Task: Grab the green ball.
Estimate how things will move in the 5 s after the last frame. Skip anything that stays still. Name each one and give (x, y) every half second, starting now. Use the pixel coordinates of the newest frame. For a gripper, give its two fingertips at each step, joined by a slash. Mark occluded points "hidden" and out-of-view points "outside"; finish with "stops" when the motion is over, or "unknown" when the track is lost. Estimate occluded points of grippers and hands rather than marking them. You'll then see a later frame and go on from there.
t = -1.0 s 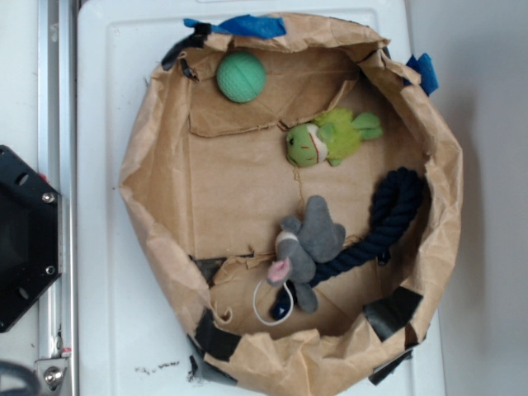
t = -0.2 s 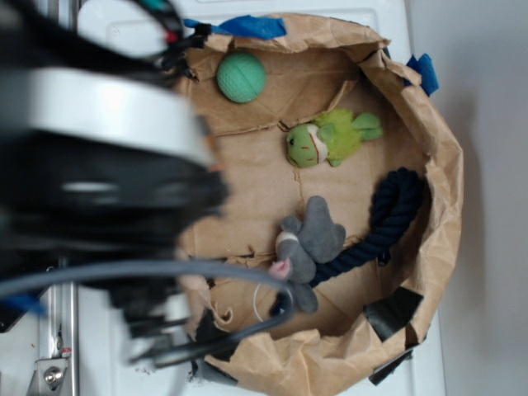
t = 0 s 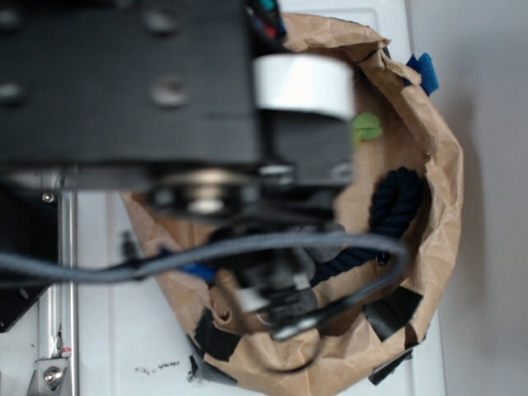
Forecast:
robot's right gripper: (227, 155)/(269, 254) (251, 130)/(335, 179) (203, 122)/(289, 139) (200, 112)/(281, 127) (200, 110)/(280, 128) (225, 113)/(308, 126) (251, 116)/(334, 124) (235, 88)/(312, 95) (227, 64)/(303, 66) (222, 59)/(296, 61) (217, 65)/(288, 66)

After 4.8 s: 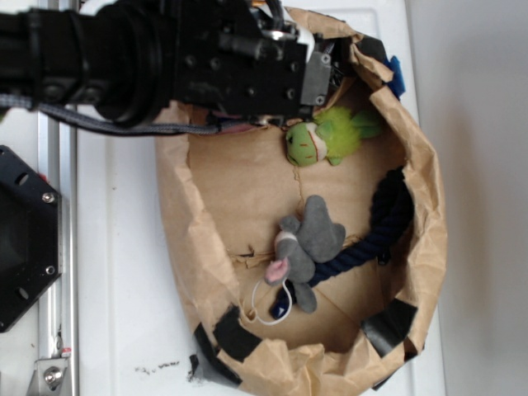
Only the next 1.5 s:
robot's right gripper: (218, 61)/(290, 63) (223, 75)/(293, 77) (239, 92)/(298, 95) (252, 98)/(293, 102)

